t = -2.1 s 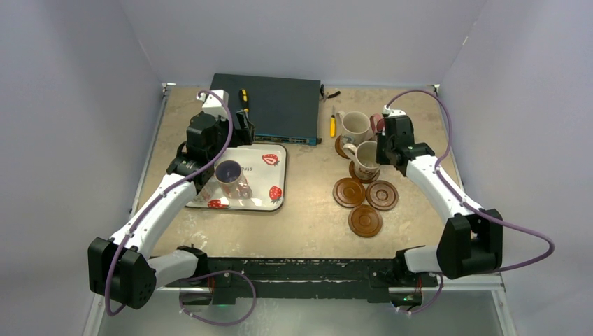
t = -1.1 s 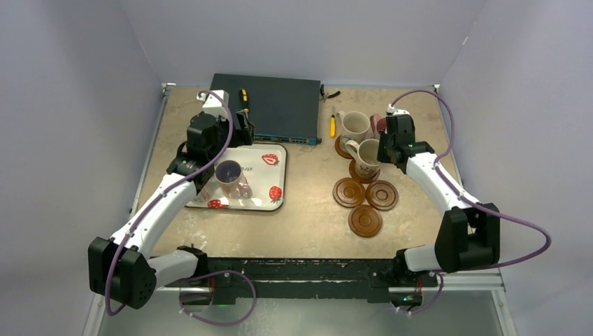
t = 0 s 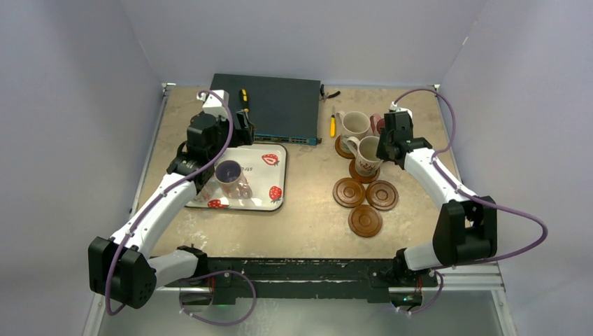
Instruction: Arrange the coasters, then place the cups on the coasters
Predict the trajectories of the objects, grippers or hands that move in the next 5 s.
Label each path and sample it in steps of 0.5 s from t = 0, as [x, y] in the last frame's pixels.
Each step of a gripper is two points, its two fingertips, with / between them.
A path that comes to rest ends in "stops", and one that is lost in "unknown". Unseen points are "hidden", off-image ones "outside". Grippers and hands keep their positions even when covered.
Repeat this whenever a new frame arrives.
pale pink mug with purple interior: [232, 179] [232, 179] [232, 179] [232, 179] [232, 179] [232, 179] [239, 179] [244, 177] [245, 176] stops
robot's left gripper: [232, 126]/[253, 126] [232, 126]/[253, 126] [231, 126]/[253, 126] [235, 129]/[256, 128] [232, 151]/[251, 150] [237, 172]/[252, 172] [249, 175]/[249, 175] [253, 164]/[255, 164] [249, 153]/[265, 152] [232, 148]/[247, 152] [243, 157]/[248, 160]
robot's right gripper: [382, 151]/[384, 151] [382, 150]/[386, 151] [379, 148]/[390, 151] [379, 135]/[394, 137] [379, 130]/[395, 131] [375, 138]/[391, 138] stops

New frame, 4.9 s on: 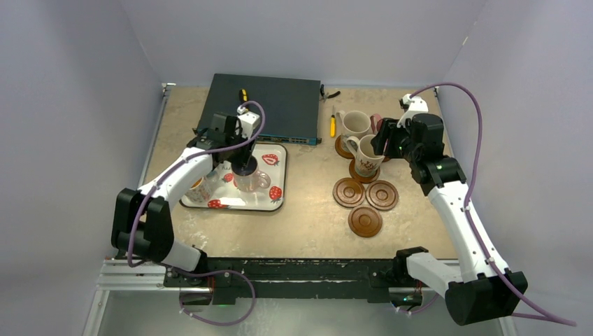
pale pink mug with purple interior: [247, 174] [255, 178] [258, 180] [260, 177] [255, 179] [252, 180] [256, 180] [257, 180] [256, 180] [257, 180] [262, 181]
robot's left gripper: [241, 156]/[250, 160] [244, 167]/[248, 168] [246, 162]/[259, 168] [251, 167]/[251, 167] [238, 174]/[239, 174] [239, 165]/[250, 167] [250, 170]/[250, 170] [243, 177]/[243, 177] [243, 176]/[243, 176] [243, 177]/[243, 177] [244, 173]/[251, 172]
robot's right gripper: [374, 139]/[390, 139] [374, 139]/[390, 139] [372, 139]/[388, 139] [372, 140]/[388, 139] [372, 140]/[388, 140] [370, 141]/[386, 141] [365, 143]/[380, 143] [329, 155]/[344, 154] [264, 169]/[280, 165] [261, 173]/[274, 170] [269, 170]/[269, 170]

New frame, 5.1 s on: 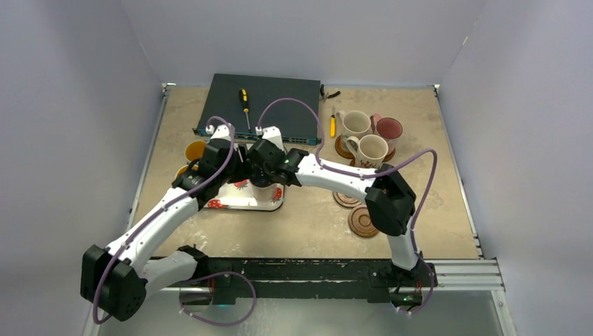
pale pink mug with purple interior: [263, 181] [298, 172] [337, 176] [348, 178] [348, 179] stops
robot's left gripper: [240, 170]/[255, 167] [243, 161]/[260, 161] [234, 138]/[252, 139] [226, 139]/[245, 141] stops
robot's right gripper: [272, 170]/[273, 170] [312, 157]/[312, 157] [350, 166]/[351, 166] [358, 168]/[359, 168] [357, 169]/[358, 169] [356, 169]/[361, 167] [356, 163]/[369, 160] [345, 159]/[359, 158] [335, 171]/[347, 170] [340, 175]/[347, 175] [340, 176]/[346, 176]

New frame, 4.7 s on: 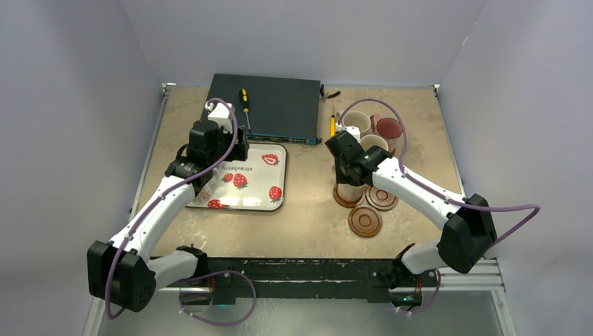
blue mug with orange interior: hidden hidden hidden [204, 157] [212, 158] [239, 160] [246, 161] [246, 160] [248, 160] [254, 156] [259, 166]
robot's left gripper: [228, 143]/[247, 145] [228, 143]/[247, 145] [210, 146]/[228, 145] [208, 146]/[219, 145] [220, 147]/[220, 147] [253, 151]/[253, 151] [254, 147]/[267, 145] [240, 132]/[256, 136] [241, 145]/[253, 148] [247, 148]/[247, 148] [243, 167]/[243, 167]
robot's right gripper: [341, 176]/[346, 175] [337, 176]/[349, 175] [334, 159]/[354, 157] [343, 154]/[363, 152] [343, 153]/[362, 151] [346, 156]/[365, 154] [346, 157]/[365, 155] [344, 155]/[363, 154] stops

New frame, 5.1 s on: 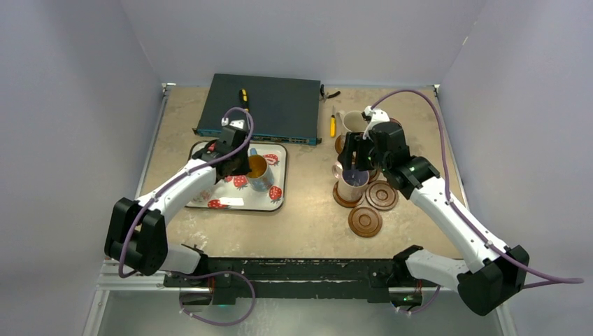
blue mug with orange interior: [259, 171] [263, 171] [267, 171] [265, 171] [265, 172] [288, 158] [311, 143] [339, 135] [385, 151] [388, 166] [371, 177]
robot's left gripper: [246, 169]/[246, 169] [250, 168]/[258, 166] [253, 172]/[262, 170] [220, 138]/[231, 136] [216, 141]/[228, 139] [216, 142]/[228, 140] [212, 139]/[225, 137] [213, 139]/[225, 137] [214, 139]/[226, 137] [273, 145]/[283, 150] [330, 153]/[335, 166]
robot's right gripper: [339, 156]/[357, 154] [326, 160]/[345, 157] [300, 172]/[319, 168] [275, 168]/[291, 164] [268, 167]/[282, 165] [278, 167]/[278, 167] [288, 162]/[288, 162] [372, 127]/[372, 127] [408, 150]/[408, 150] [411, 163]/[411, 163] [390, 168]/[390, 168]

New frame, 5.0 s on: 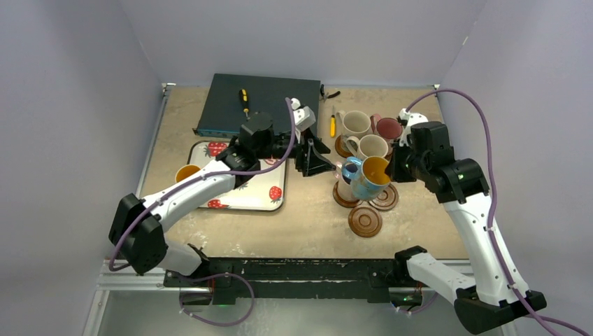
blue mug with orange interior: [369, 177] [358, 183] [338, 187] [316, 191] [302, 203] [300, 210] [298, 216] [295, 218] [299, 203] [336, 161] [372, 141]
robot's left gripper: [332, 153]/[336, 166] [340, 175]/[341, 189] [335, 192]/[335, 194] [300, 196]/[301, 199] [286, 210]/[288, 212] [286, 212]/[287, 215] [288, 216]/[289, 219] [286, 217]/[287, 219] [279, 185]/[289, 204] [266, 139]/[285, 161] [249, 125]/[272, 138]
robot's right gripper: [388, 168]/[388, 168] [373, 170]/[373, 170] [362, 176]/[362, 176] [324, 175]/[324, 175] [306, 163]/[312, 158] [310, 190]/[316, 182] [299, 214]/[303, 205] [294, 223]/[295, 221] [297, 203]/[297, 202] [321, 156]/[322, 156] [380, 146]/[380, 146]

